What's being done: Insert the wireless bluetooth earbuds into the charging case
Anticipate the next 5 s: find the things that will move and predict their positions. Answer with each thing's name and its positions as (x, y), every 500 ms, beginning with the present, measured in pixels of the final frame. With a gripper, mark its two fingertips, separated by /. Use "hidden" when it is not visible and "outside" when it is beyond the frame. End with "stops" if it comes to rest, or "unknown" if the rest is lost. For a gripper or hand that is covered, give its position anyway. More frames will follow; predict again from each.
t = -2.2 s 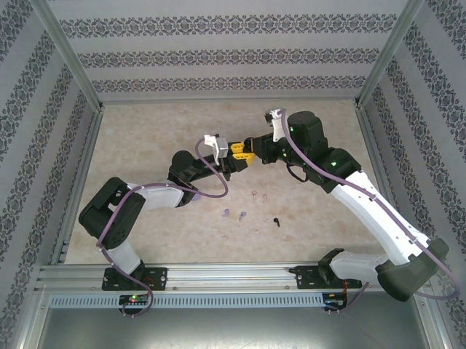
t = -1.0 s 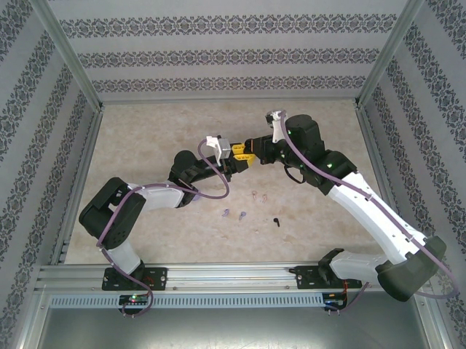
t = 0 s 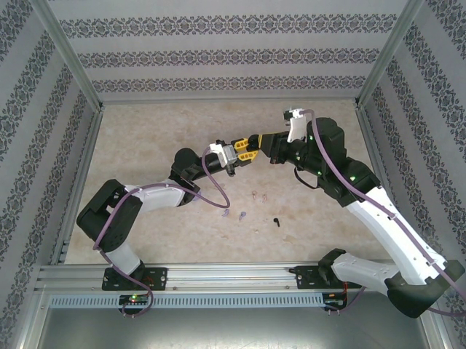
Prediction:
black charging case: (253, 142) (253, 142) (253, 140) (254, 140) (255, 140) (251, 141) (244, 144) stops
robot's left gripper: (255, 145)/(257, 150) (255, 145)/(257, 150) (255, 144)/(257, 149) (255, 143)/(257, 148) (256, 142)/(258, 147) (253, 141)/(255, 145) (243, 146)/(246, 150) stops
robot's right gripper: (260, 138)/(263, 137) (259, 137)/(262, 137) (257, 138)/(260, 138) (254, 140)/(257, 140) (266, 127)/(284, 128) (277, 158)/(295, 162) (273, 208)/(287, 210) (273, 221)/(285, 221) (273, 221)/(283, 221) (269, 216)/(278, 216) (270, 217)/(279, 217)

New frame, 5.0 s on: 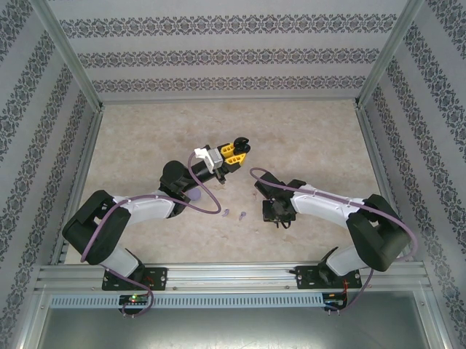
robot's left gripper: (242, 148)/(244, 153) (242, 149)/(245, 153) (242, 149)/(245, 153) (242, 149)/(245, 153) (243, 148)/(245, 153) (247, 147)/(249, 151) (251, 146)/(252, 151) stops
robot's right gripper: (270, 217)/(279, 217) (269, 220)/(278, 220) (270, 221)/(277, 221) (273, 220)/(277, 220) (277, 184)/(281, 184) (270, 128)/(274, 128) (251, 129)/(255, 129) (248, 136)/(252, 135) (246, 137)/(249, 137) stops

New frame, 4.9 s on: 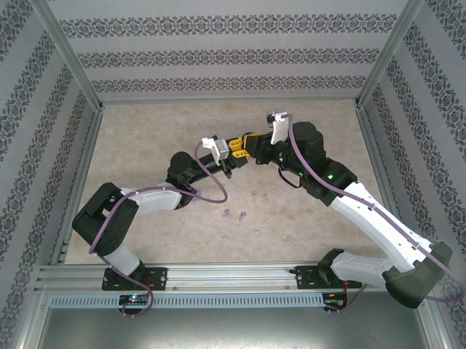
black charging case: (248, 141) (248, 141) (247, 140) (250, 141) (255, 145) (260, 143) (266, 148) (269, 154) (267, 159) stops
robot's left gripper: (250, 143)/(252, 148) (250, 144)/(252, 148) (249, 142)/(251, 146) (251, 143)/(253, 147) (256, 146)/(258, 151) (260, 145)/(262, 149) (265, 151)/(268, 152) (269, 157)/(272, 156) (266, 162)/(271, 159) (256, 163)/(268, 157) (232, 140)/(250, 137)
robot's right gripper: (245, 139)/(249, 138) (246, 140)/(250, 139) (243, 137)/(254, 136) (261, 116)/(275, 118) (253, 125)/(255, 126) (271, 136)/(276, 138) (297, 150)/(308, 156) (298, 153)/(309, 160) (297, 153)/(309, 160) (297, 152)/(310, 160) (289, 156)/(303, 164)

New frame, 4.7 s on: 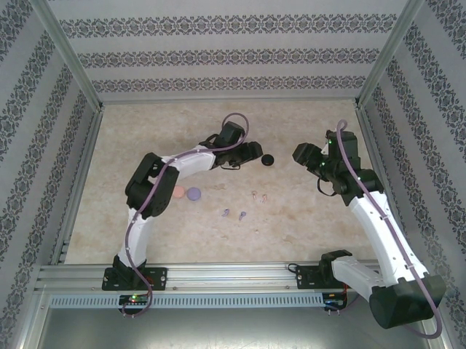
robot's left gripper: (246, 159)/(260, 154) (212, 134)/(233, 131) (155, 140)/(179, 128) (125, 153)/(141, 133) (127, 153)/(142, 132) (128, 153)/(143, 132) (129, 152)/(144, 131) (129, 152)/(144, 131) (133, 153)/(148, 133) (153, 149)/(166, 134) (211, 148)/(224, 145)
robot's right gripper: (298, 152)/(311, 161) (271, 166)/(286, 172) (221, 180)/(240, 183) (190, 181)/(210, 183) (186, 183)/(205, 184) (187, 189)/(205, 189) (189, 193)/(205, 194) (189, 195)/(204, 195) (192, 194)/(204, 194) (220, 153)/(232, 156) (253, 131)/(260, 141)

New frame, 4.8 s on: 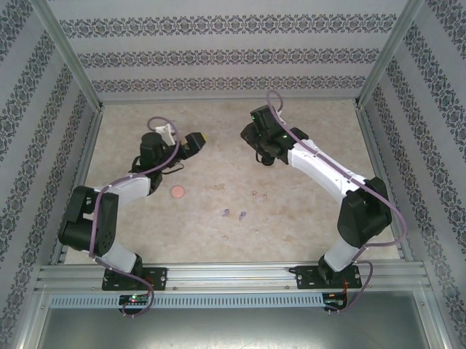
purple charging case: hidden hidden (250, 140) (249, 140) (247, 139) (246, 138) (239, 136) (241, 141) stops
robot's left gripper: (193, 144)/(205, 137) (231, 147)/(241, 147) (244, 143)/(251, 144) (248, 142)/(253, 142) (252, 141)/(254, 141) (251, 141)/(253, 141) (240, 138)/(241, 139) (241, 145)/(242, 145) stops
robot's right gripper: (247, 135)/(256, 143) (252, 131)/(257, 141) (248, 133)/(252, 143) (248, 134)/(252, 144) (248, 134)/(253, 144) (255, 124)/(262, 140) (261, 139)/(273, 146) (245, 143)/(255, 145) (253, 144)/(261, 146) (252, 141)/(260, 143) (243, 137)/(249, 139)

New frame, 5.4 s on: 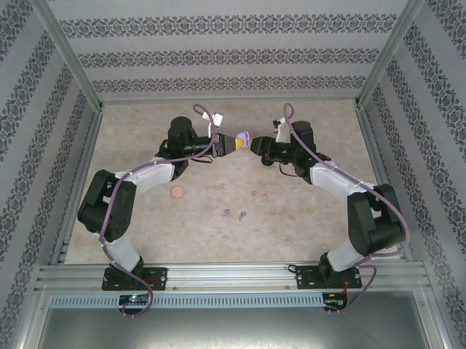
purple charging case: (242, 140) (243, 140) (243, 139) (244, 138) (245, 139) (247, 143) (248, 146) (247, 148) (243, 148) (243, 149) (239, 147)
robot's left gripper: (242, 143)/(243, 143) (243, 143)/(244, 144) (243, 142)/(244, 143) (244, 142)/(245, 143) (244, 142)/(245, 142) (241, 135)/(247, 138) (237, 130)/(244, 137) (236, 147)/(241, 151) (240, 154)/(244, 157) stops

